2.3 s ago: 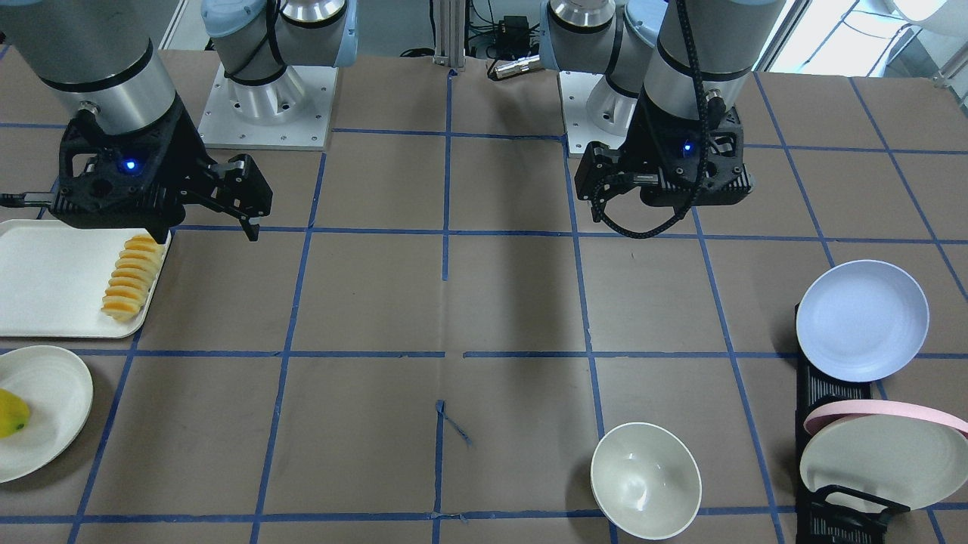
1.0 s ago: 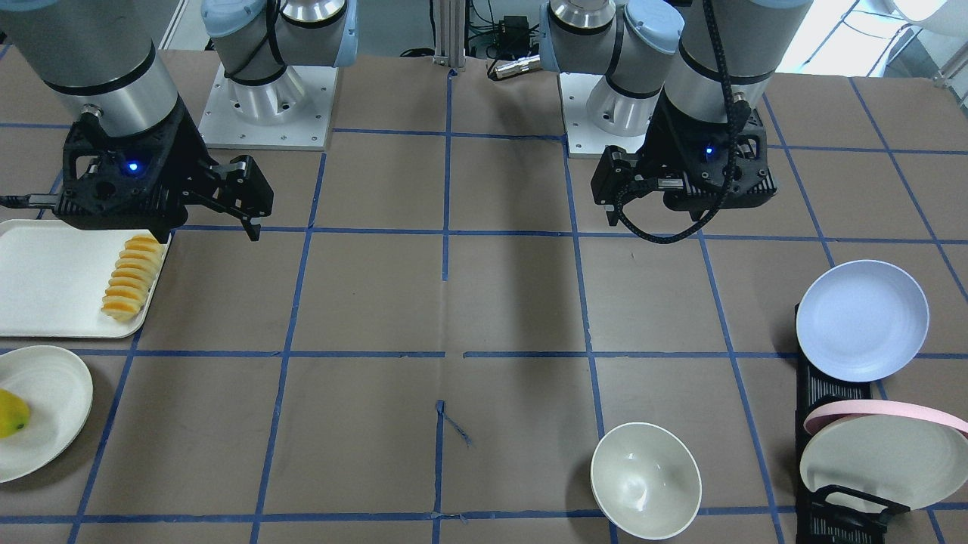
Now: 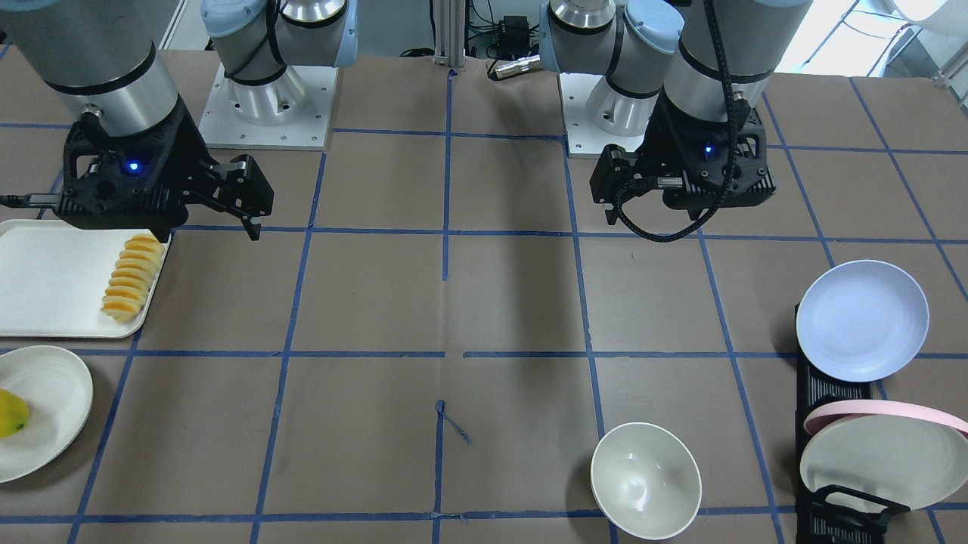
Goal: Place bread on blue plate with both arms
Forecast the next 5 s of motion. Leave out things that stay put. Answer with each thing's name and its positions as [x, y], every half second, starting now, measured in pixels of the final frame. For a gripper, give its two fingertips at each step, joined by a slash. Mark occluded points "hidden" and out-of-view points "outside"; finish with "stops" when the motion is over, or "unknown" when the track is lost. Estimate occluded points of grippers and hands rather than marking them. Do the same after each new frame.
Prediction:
blue plate: [862, 320] [862, 320] [862, 320] [862, 320] [862, 320] [863, 320] [867, 316] [868, 301] [850, 272] [736, 282] [621, 292]
robot's left gripper: [687, 215]/[613, 219] [741, 214]/[669, 225] [888, 218]/[842, 250] [953, 244]/[923, 281] [948, 281]/[921, 313] [921, 289]/[904, 309] [911, 283]/[911, 283] [912, 270]/[912, 270] [896, 240]/[896, 240] [808, 241]/[808, 241] [705, 247]/[705, 247]

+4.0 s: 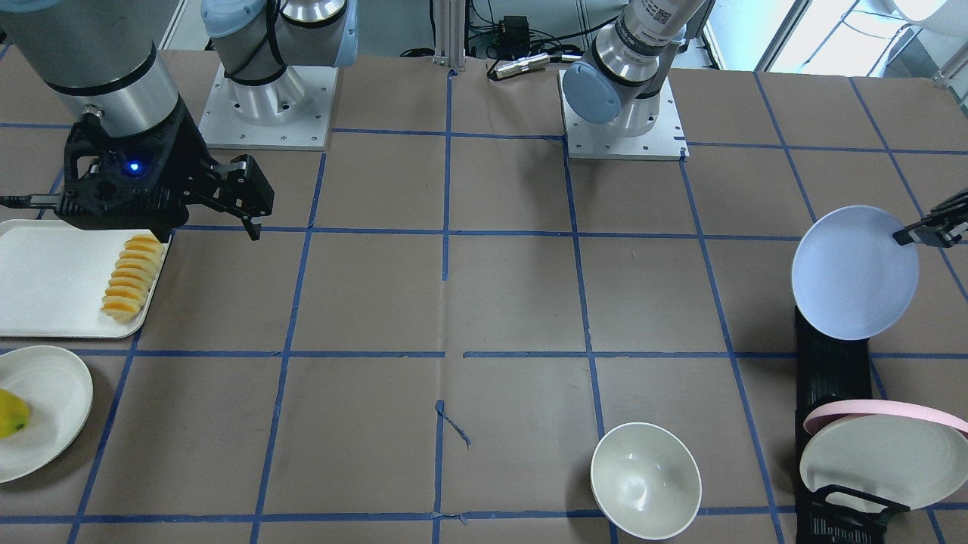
blue plate: [855, 272] [740, 282] [625, 292] [529, 304] [485, 321] [442, 339] [430, 347] stops
ridged yellow bread loaf: [132, 277] [132, 277] [132, 277] [132, 277] [132, 277] [132, 277] [132, 277] [131, 277] [129, 277] [182, 290] [251, 308]
robot's left gripper: [898, 241]/[898, 241] [812, 241]/[812, 241] [709, 246]/[709, 246] [581, 289]/[581, 289] [524, 321]/[524, 321] [496, 328]/[496, 328] [491, 328]/[478, 330] [529, 322]/[471, 329] [591, 269]/[521, 280] [648, 217]/[571, 220] [686, 198]/[607, 205]
robot's right gripper: [257, 236]/[176, 238] [257, 236]/[176, 238] [247, 235]/[165, 238] [202, 240]/[120, 243] [109, 245]/[37, 246] [142, 271]/[86, 270] [165, 288]/[112, 286] [159, 284]/[105, 283] [151, 278]/[107, 277] [132, 284]/[125, 283] [155, 292]/[147, 293]

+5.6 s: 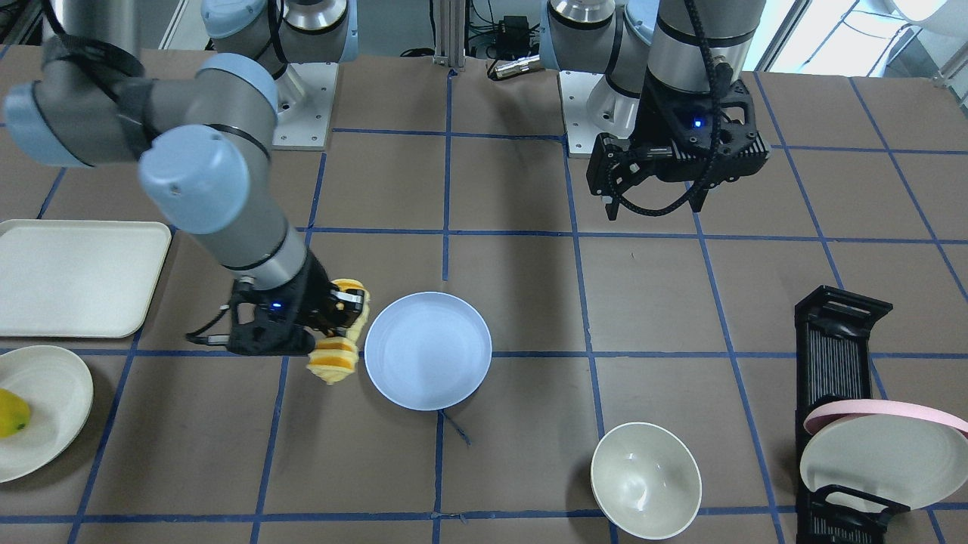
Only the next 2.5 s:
ridged yellow bread loaf: [339, 331] [403, 347] [444, 358] stops
robot's left gripper: [689, 209]/[614, 216] [708, 206]/[633, 215] [692, 201]/[618, 207] [674, 193]/[602, 192] stops
robot's right gripper: [337, 332]/[331, 332] [440, 354]/[435, 354] [455, 355]/[426, 353] [411, 345]/[350, 340] [272, 246]/[199, 245] [262, 192]/[185, 194]

